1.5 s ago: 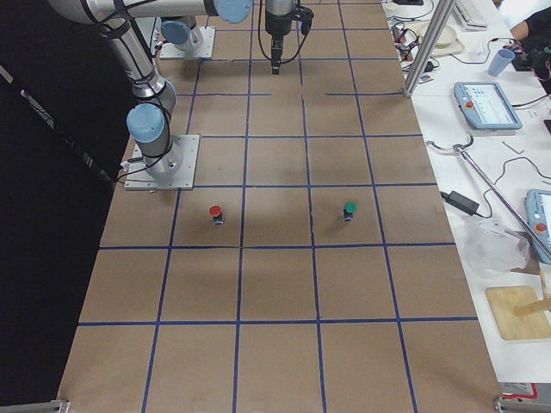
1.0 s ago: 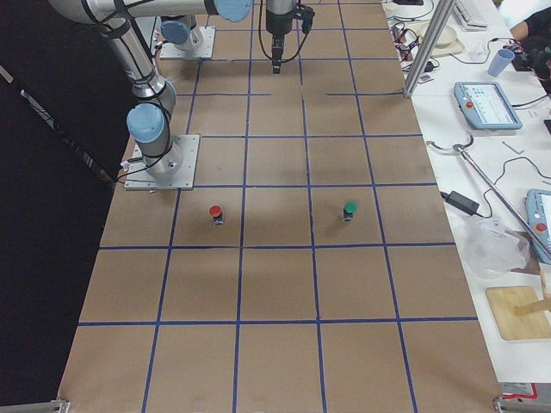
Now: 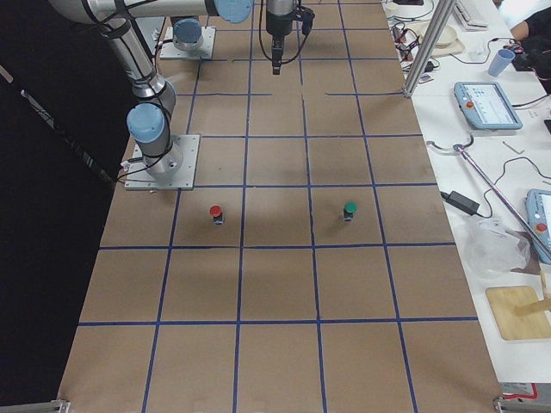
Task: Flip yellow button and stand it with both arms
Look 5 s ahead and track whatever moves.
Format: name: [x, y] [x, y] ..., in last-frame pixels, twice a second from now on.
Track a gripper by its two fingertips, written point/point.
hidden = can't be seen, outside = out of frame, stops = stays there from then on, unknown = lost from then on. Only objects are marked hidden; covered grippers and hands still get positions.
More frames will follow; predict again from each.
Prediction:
robot's left gripper: outside outside outside/[289, 1] [291, 1]/[286, 9] [290, 2]/[285, 9] [289, 3]/[285, 8] [289, 2]/[286, 6] outside/[284, 2] [281, 8]/[279, 8] [284, 21]/[283, 17] [283, 16]/[284, 8]
robot's right gripper: [278, 57]/[276, 74] [277, 57]/[275, 74] [277, 58]/[275, 75] [277, 58]/[275, 75] [277, 58]/[275, 75] [277, 58]/[275, 75] [277, 58]/[275, 75] [278, 58]/[276, 75] [279, 58]/[276, 75] [295, 53]/[281, 73] [304, 39]/[281, 53]

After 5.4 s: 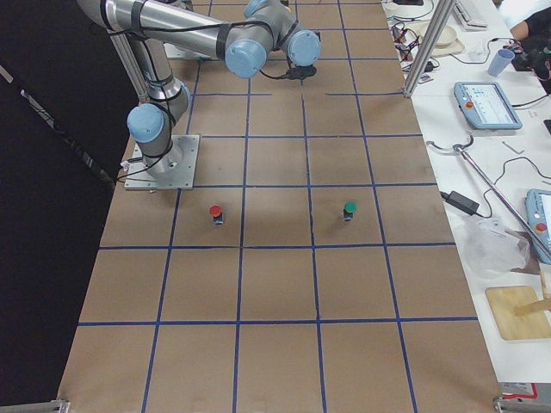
yellow push button: hidden [285, 12] [285, 12] [284, 12] [283, 11] [283, 11] [283, 10] [283, 10] [283, 10] [283, 10] [278, 37]
robot's right gripper: [306, 36]/[280, 41] [306, 24]/[279, 24] [296, 20]/[270, 21] [297, 15]/[270, 16] [299, 13]/[273, 14] [296, 11]/[270, 11] [294, 11]/[269, 11] [288, 10]/[277, 10] [289, 9]/[277, 9] [289, 9]/[278, 9] [287, 27]/[276, 29]

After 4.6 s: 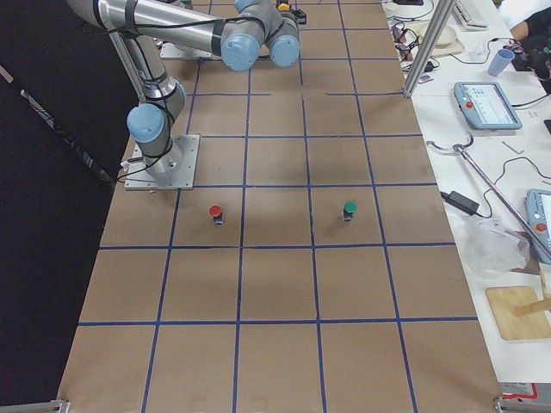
yellow push button: [283, 10] [277, 42] [271, 74] [266, 106] [272, 132] [280, 159] [288, 186] [294, 196] [299, 204] [299, 207] [297, 209]
robot's left gripper: [283, 8]/outside [290, 13]/outside [294, 17]/[299, 13] outside/[298, 7] outside outside outside stops
robot's right gripper: [290, 9]/[278, 9] [287, 32]/[276, 35] [279, 68]/[270, 75] [273, 97]/[270, 107] [274, 123]/[277, 133] [277, 156]/[286, 164] [285, 184]/[296, 189] [291, 197]/[302, 201] [294, 200]/[306, 203] stops

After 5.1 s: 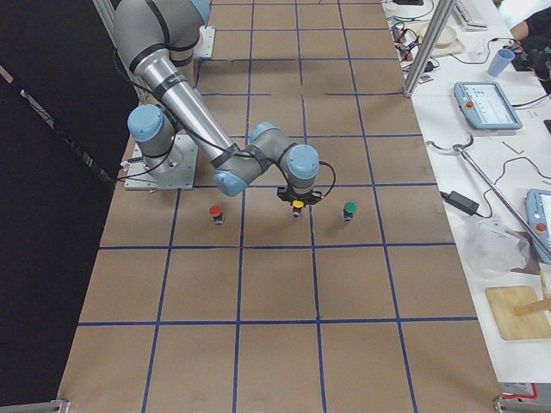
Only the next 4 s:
robot's right gripper: [292, 204]/[303, 205] [293, 204]/[304, 206] [287, 201]/[311, 205] [286, 188]/[311, 196] [284, 150]/[302, 168] [286, 110]/[292, 131] [280, 77]/[279, 96] [269, 59]/[265, 77] [265, 58]/[262, 75]

